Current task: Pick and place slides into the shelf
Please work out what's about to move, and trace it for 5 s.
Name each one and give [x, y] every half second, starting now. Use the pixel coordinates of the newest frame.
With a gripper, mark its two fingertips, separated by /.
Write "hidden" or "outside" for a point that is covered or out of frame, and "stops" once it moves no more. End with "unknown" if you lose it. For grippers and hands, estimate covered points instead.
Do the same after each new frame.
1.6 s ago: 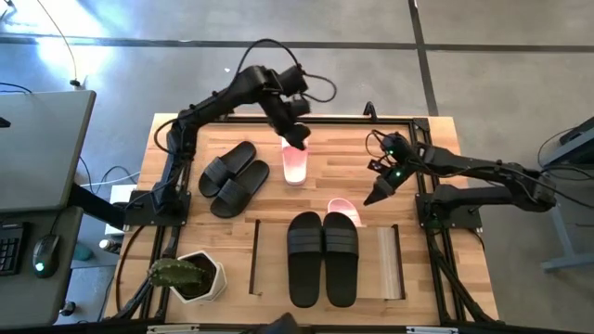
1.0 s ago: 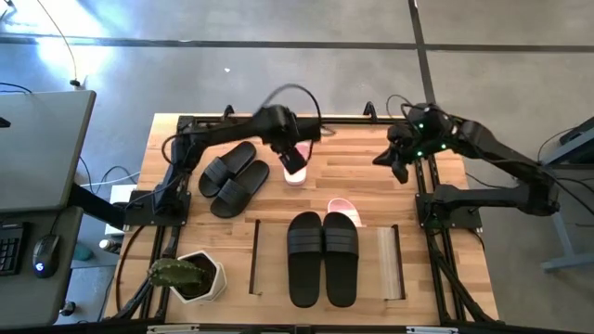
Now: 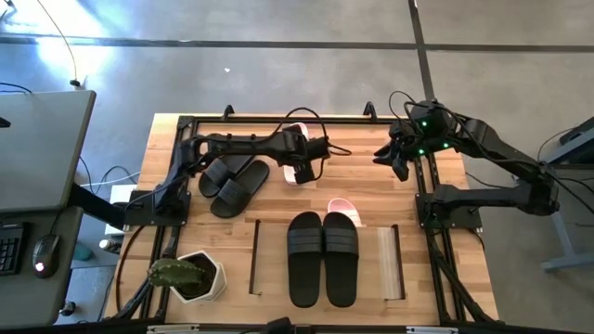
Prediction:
robot's left gripper: [300, 148]/[303, 159] [296, 144]/[299, 154] [294, 143]/[297, 153] [292, 139]/[294, 149] [294, 140]/[296, 150] [290, 141]/[292, 152] [290, 145]/[291, 147] [296, 154]/[296, 154] [299, 146]/[299, 146] [300, 147]/[300, 147] [304, 140]/[304, 140]
robot's right gripper: [373, 161]/[374, 156] [372, 160]/[373, 155] [372, 159]/[373, 155] [372, 159]/[373, 155] [371, 159]/[372, 155] [371, 159]/[372, 154] [371, 158]/[373, 153] [371, 158]/[373, 153] [372, 157]/[374, 152] [372, 150]/[373, 148] [361, 119]/[360, 120]

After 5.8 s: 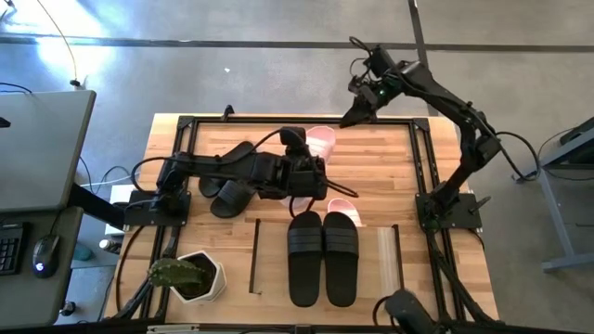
pink slide: [309, 168] [311, 171] [313, 172] [320, 163] [327, 155] [333, 153] [335, 173] [335, 191] [325, 202] [318, 213] [316, 219]
pink slide: [349, 231] [349, 231] [349, 231] [349, 231] [349, 231] [350, 234] [355, 251] [359, 263] stops
robot's left gripper: [307, 146]/[307, 146] [310, 150]/[310, 150] [312, 152]/[312, 152] [315, 156]/[315, 156] [313, 154]/[314, 161] [301, 141]/[303, 154] [292, 142]/[294, 154] [291, 142]/[293, 154] [288, 143]/[290, 154] [285, 147]/[286, 158] [284, 147]/[286, 159]
robot's right gripper: [341, 122]/[340, 126] [338, 138]/[339, 141] [332, 140]/[332, 142] [329, 144]/[329, 144] [332, 132]/[332, 132] [348, 115]/[348, 115] [349, 154]/[349, 154] [340, 160]/[340, 160] [329, 171]/[329, 171] [322, 184]/[322, 184] [318, 189]/[318, 189]

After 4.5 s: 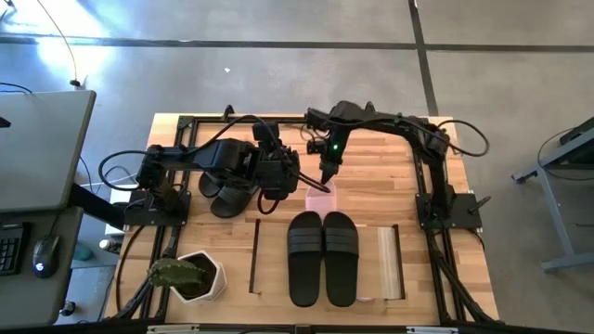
pink slide: [318, 213] [316, 219] [314, 225] [315, 230] [316, 234] stops
robot's left gripper: [285, 147]/[286, 158] [284, 147]/[286, 159] [284, 150]/[286, 161] [284, 150]/[286, 162] [284, 150]/[285, 162] [282, 150]/[284, 162] [283, 152]/[284, 163] [283, 153]/[284, 164] [283, 153]/[284, 164] [282, 156]/[284, 168] [270, 153]/[273, 163]
robot's right gripper: [322, 184]/[322, 184] [318, 189]/[318, 189] [318, 196]/[318, 196] [321, 202]/[321, 202] [323, 205]/[323, 204] [322, 211]/[322, 210] [321, 211]/[322, 208] [322, 203]/[323, 200] [320, 197]/[322, 195] [322, 189]/[322, 189] [324, 184]/[324, 183]

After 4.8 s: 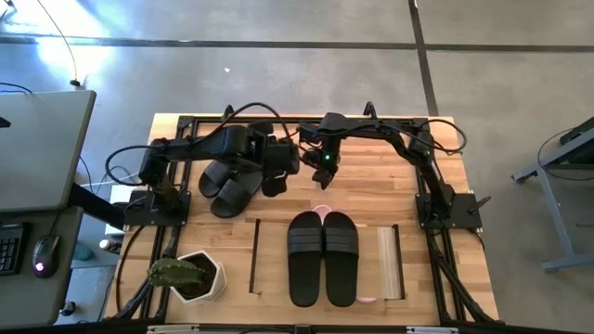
robot's left gripper: [276, 150]/[278, 161] [256, 154]/[259, 164] [222, 163]/[226, 172] [214, 179]/[218, 188] [215, 190]/[218, 198] [225, 191]/[227, 199] [220, 202]/[223, 210] [225, 188]/[231, 195] [221, 160]/[229, 162] [196, 167]/[206, 167] [192, 180]/[200, 180]
robot's right gripper: [323, 189]/[323, 188] [327, 176]/[327, 175] [331, 171]/[331, 171] [335, 170]/[335, 169] [334, 170]/[334, 170] [331, 177]/[331, 177] [331, 177]/[330, 177] [331, 178]/[330, 177] [333, 181]/[332, 180] stops

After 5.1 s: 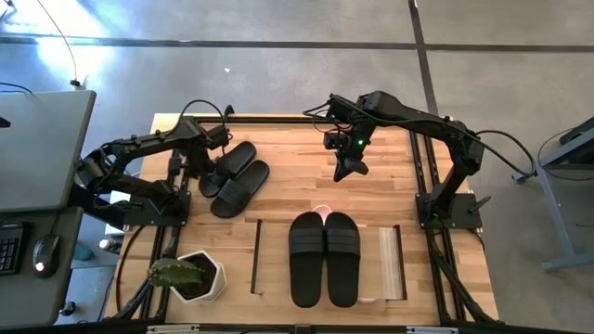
black slide: [226, 169] [227, 168] [253, 156] [265, 153] [277, 151] [279, 150] [279, 150] [279, 150] [279, 150] [284, 148] [290, 145]
black slide: [239, 189] [239, 189] [242, 189] [243, 189] [243, 189] [243, 189] [243, 189] [243, 189] [249, 187] [260, 181] [271, 179]
robot's left gripper: [198, 179]/[204, 179] [209, 182]/[210, 182] [232, 164]/[232, 164] [257, 153]/[257, 153] [264, 153]/[264, 153] [243, 164]/[243, 164] [216, 187]/[216, 187] [215, 200]/[215, 200] [224, 198]/[224, 198] [233, 175]/[233, 175] [253, 164]/[253, 164]
robot's right gripper: [335, 182]/[335, 181] [336, 182]/[336, 182] [335, 182]/[335, 181] [332, 180]/[332, 180] [324, 163]/[324, 163] [331, 160]/[331, 160] [334, 163]/[334, 162] stops

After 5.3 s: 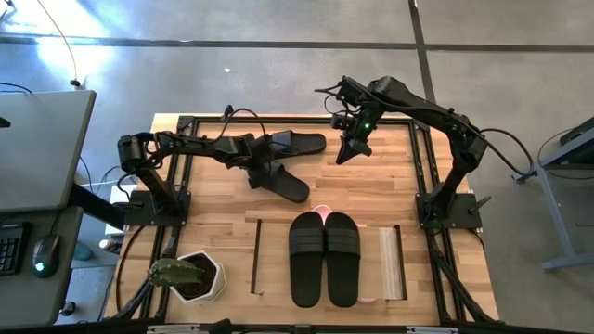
black slide: [278, 181] [286, 185] [291, 186] [297, 186] stops
robot's left gripper: [260, 163]/[260, 163] [269, 167]/[269, 167] [279, 170]/[279, 170] [276, 167]/[276, 167] [262, 159]/[262, 159] [253, 147]/[253, 147] [251, 151]/[251, 151] [257, 161]/[257, 161] [259, 173]/[259, 173] [258, 172]/[266, 172] [262, 176]/[271, 175]
robot's right gripper: [337, 164]/[337, 164] [335, 163]/[335, 163] [332, 160]/[331, 160] [335, 133]/[335, 133] [337, 98]/[337, 98] [334, 117]/[335, 117] [338, 134]/[338, 133] [339, 158]/[339, 157] [346, 172]/[346, 171] stops

